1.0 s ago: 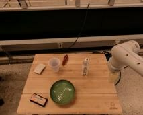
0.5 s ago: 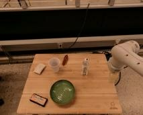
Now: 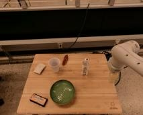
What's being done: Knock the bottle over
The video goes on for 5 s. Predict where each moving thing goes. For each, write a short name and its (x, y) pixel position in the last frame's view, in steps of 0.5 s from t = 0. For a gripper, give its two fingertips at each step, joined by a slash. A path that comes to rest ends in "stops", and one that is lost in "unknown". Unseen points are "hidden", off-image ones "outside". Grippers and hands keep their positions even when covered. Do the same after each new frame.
robot's right gripper: (110, 82)/(106, 66) (110, 82)/(106, 66) (109, 80)/(105, 64) (108, 78)/(103, 63) (106, 76)/(102, 62) (103, 74)/(99, 60) (101, 73)/(97, 60) (99, 72)/(96, 61) (97, 69)/(95, 63) (94, 66)/(93, 65) (89, 66)/(89, 65)

